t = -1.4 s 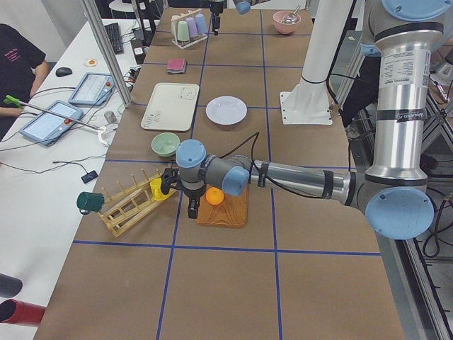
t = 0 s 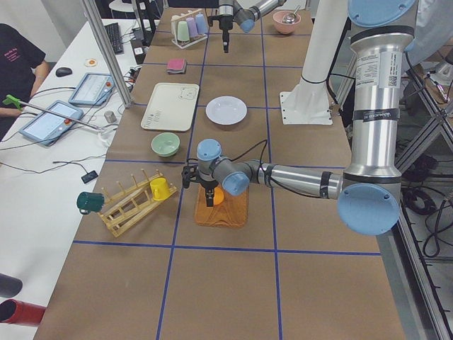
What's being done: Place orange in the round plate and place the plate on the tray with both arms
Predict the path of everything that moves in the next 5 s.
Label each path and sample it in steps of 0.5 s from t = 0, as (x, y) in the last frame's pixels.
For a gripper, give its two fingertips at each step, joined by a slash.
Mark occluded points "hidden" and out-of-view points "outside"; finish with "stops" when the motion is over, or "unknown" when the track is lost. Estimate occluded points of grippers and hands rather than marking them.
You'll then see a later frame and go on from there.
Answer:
orange: (215, 196) (215, 195) (214, 182) (213, 169) (213, 155) (218, 139) (222, 124) (225, 113) stops
left gripper: (210, 206)/(211, 198) (211, 207)/(212, 198) (212, 193)/(213, 184) (212, 179)/(213, 170) (214, 164)/(214, 155) (219, 147)/(219, 139) (224, 130)/(223, 123) (226, 118)/(226, 111) (223, 115)/(223, 109) stops
right gripper: (226, 53)/(226, 50) (226, 54)/(226, 52) (226, 59)/(226, 56) (226, 64)/(226, 61) (226, 69)/(227, 66) (226, 76)/(227, 73) (226, 83)/(227, 80) (227, 90)/(228, 87) (229, 94)/(230, 92) (230, 98)/(230, 95) (229, 98)/(229, 96)

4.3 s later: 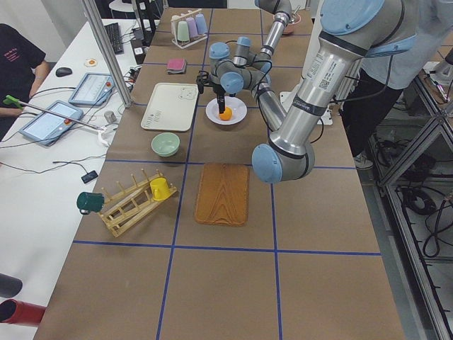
orange: (225, 113) (224, 115) (216, 113) (203, 108) (190, 104) (179, 104) (173, 105) stops
round white plate: (226, 110) (225, 112) (217, 110) (205, 105) (193, 101) (184, 101) (179, 102) stops
left gripper: (222, 113)/(222, 107) (221, 114)/(221, 108) (216, 119)/(217, 113) (209, 127)/(210, 122) (201, 138)/(202, 133) (187, 156)/(190, 152) (180, 165)/(183, 161) (178, 167)/(182, 162) (180, 168)/(183, 164) (182, 184)/(186, 180) (185, 208)/(189, 204)
right gripper: (231, 98)/(231, 95) (230, 98)/(230, 95) (224, 97)/(224, 94) (215, 93)/(214, 90) (206, 91)/(205, 88) (198, 91)/(197, 88) (194, 92)/(192, 89) (194, 93)/(191, 89) (198, 82)/(197, 79) (206, 65)/(206, 63) (217, 46)/(217, 44)

